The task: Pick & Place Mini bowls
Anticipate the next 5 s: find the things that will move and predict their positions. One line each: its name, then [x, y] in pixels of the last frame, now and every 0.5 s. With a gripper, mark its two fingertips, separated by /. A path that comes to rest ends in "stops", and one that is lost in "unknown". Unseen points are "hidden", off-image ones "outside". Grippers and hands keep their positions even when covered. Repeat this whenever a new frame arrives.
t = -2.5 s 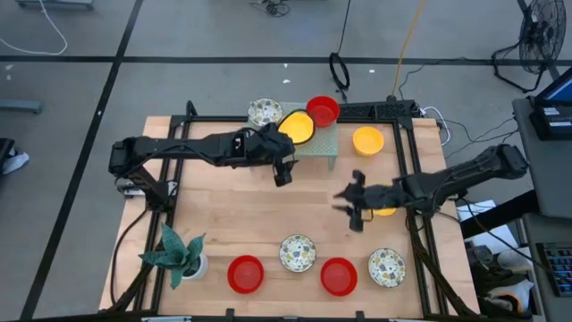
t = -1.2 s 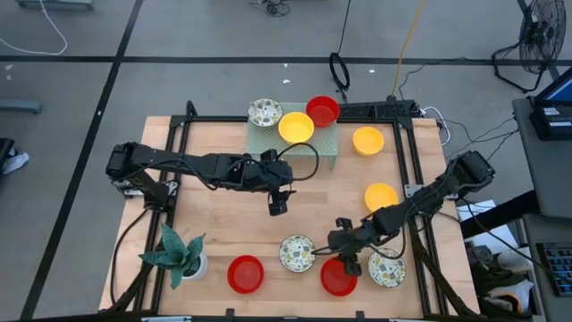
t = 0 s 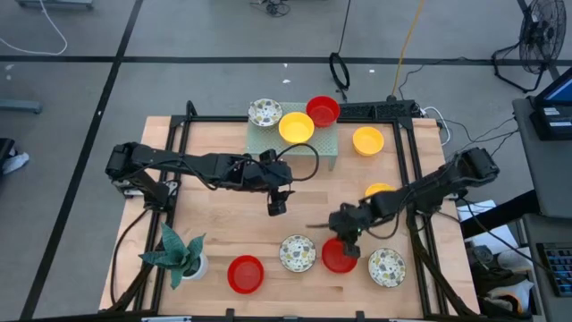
red mini bowl: [340, 255] [334, 202] [329, 150] [324, 98] [324, 103] [324, 107] stops
robot's left gripper: [291, 175]/[294, 190] [285, 166]/[288, 182] [282, 154]/[287, 169] [278, 151]/[283, 166] [276, 152]/[281, 166] [276, 152]/[281, 167] [272, 153]/[277, 168] stops
robot's right gripper: [336, 239]/[336, 239] [340, 163]/[340, 163] [343, 97]/[343, 97] [335, 86]/[335, 86] [336, 90]/[336, 90] [331, 93]/[335, 91] [332, 86]/[338, 80] [351, 133]/[355, 126] [361, 151]/[367, 144] [358, 150]/[364, 144] [355, 152]/[362, 146]

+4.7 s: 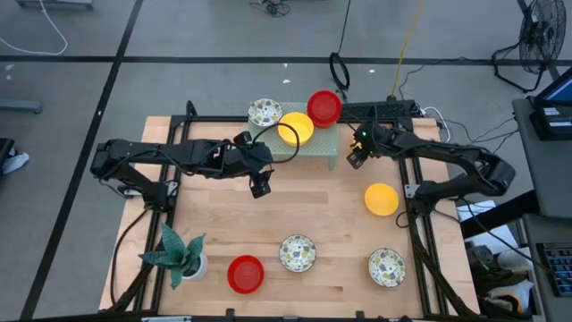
yellow mini bowl: [368, 141] hidden [372, 137] [381, 118] [334, 120] [312, 111] [302, 115] [299, 120] [297, 124] stops
robot's right gripper: [355, 148]/[361, 142] [356, 153]/[361, 147] [364, 147]/[364, 146] [366, 126]/[367, 126] [328, 133]/[328, 133] [305, 126]/[305, 126] [294, 130]/[294, 129] [291, 135]/[293, 131] [301, 141]/[305, 132] [332, 187]/[334, 179] [363, 200]/[367, 194]

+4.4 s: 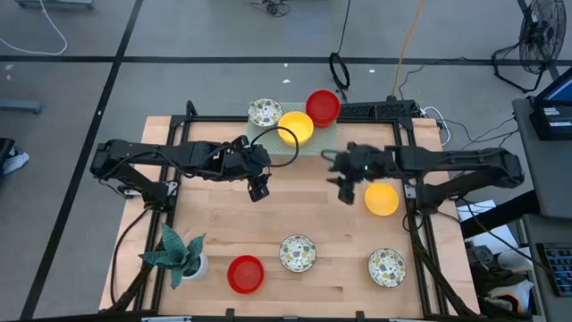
yellow mini bowl: [382, 199] [382, 200] [382, 200] [382, 201] [381, 204] [383, 203] [365, 198] [334, 175] [312, 148] [305, 122] [299, 118]
robot's right gripper: [327, 179]/[328, 171] [358, 199]/[362, 193] [373, 208]/[378, 203] [373, 211]/[378, 206] [362, 213]/[367, 208] [364, 211]/[369, 207] [351, 209]/[351, 209] [322, 198]/[322, 198] [312, 161]/[312, 161] [300, 135]/[300, 135] [294, 132]/[294, 132]

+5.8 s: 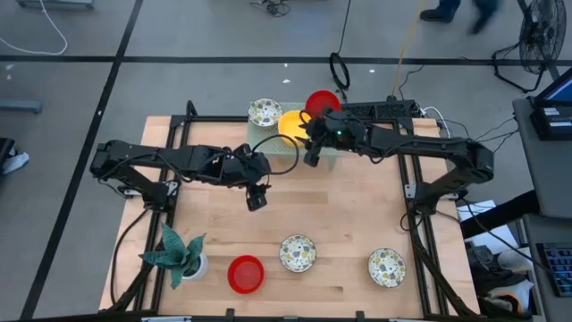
red mini bowl: [246, 274] [246, 274] [246, 274] [246, 274] [246, 274] [249, 264] [251, 253] [263, 238] [276, 222] [288, 208] [290, 208]
robot's left gripper: [267, 171]/[271, 186] [261, 185]/[266, 199] [247, 208]/[253, 221] [236, 239]/[243, 250] [238, 248]/[244, 258] [236, 250]/[242, 261] [245, 242]/[246, 244] [262, 204]/[263, 204] [279, 196]/[279, 196] [283, 199]/[283, 199] [283, 196]/[285, 198]
robot's right gripper: [295, 137]/[299, 127] [314, 169]/[316, 158] [323, 192]/[323, 181] [324, 197]/[324, 186] [324, 197]/[324, 186] [324, 197]/[324, 186] [324, 197]/[324, 186] [323, 198]/[323, 187] [319, 203]/[319, 192] [312, 207]/[312, 196] [312, 207]/[312, 196]

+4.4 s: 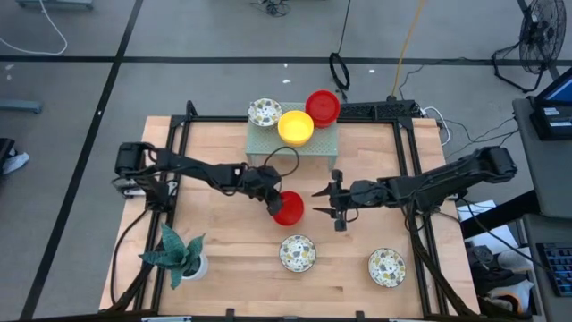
red mini bowl: [287, 208] [290, 208] [292, 208] [292, 208] [292, 208] [294, 208] [303, 194] [317, 166] [339, 107] [337, 89] [333, 93]
robot's left gripper: [282, 198]/[283, 198] [284, 196]/[285, 198] [284, 193]/[287, 198] [283, 186]/[286, 193] [278, 184]/[279, 191] [278, 184]/[280, 191] [278, 184]/[279, 192] [278, 185]/[279, 192] [281, 180]/[282, 188] stops
robot's right gripper: [312, 207]/[312, 196] [312, 207]/[312, 196] [316, 209]/[315, 198] [313, 214]/[311, 204] [307, 224]/[303, 215] [301, 224]/[297, 215] [304, 220]/[304, 219] [314, 185]/[314, 185] [326, 121]/[326, 121] [325, 98]/[325, 98] [319, 97]/[319, 97]

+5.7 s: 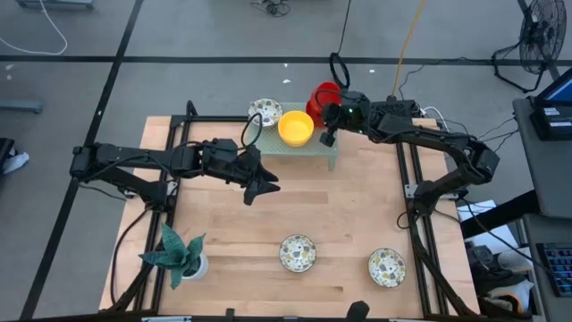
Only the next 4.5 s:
red mini bowl: [327, 98] [328, 103] [328, 108] stops
white speckled mini bowl: [298, 253] [298, 253] [298, 253] [298, 253] [298, 253] [298, 253] [296, 254] [299, 252] [300, 244] [301, 229]
robot's left gripper: [279, 180]/[280, 188] [279, 180]/[280, 188] [279, 180]/[280, 188] [277, 203]/[275, 214] [285, 241]/[280, 252] [289, 253]/[284, 264] [289, 257]/[284, 268] [289, 256]/[284, 267] [291, 243]/[287, 253] [293, 240]/[292, 242]
robot's right gripper: [317, 112]/[317, 112] [318, 117]/[320, 114] [312, 112]/[317, 104] [315, 145]/[318, 136] [313, 184]/[313, 174] [315, 193]/[315, 183] stops

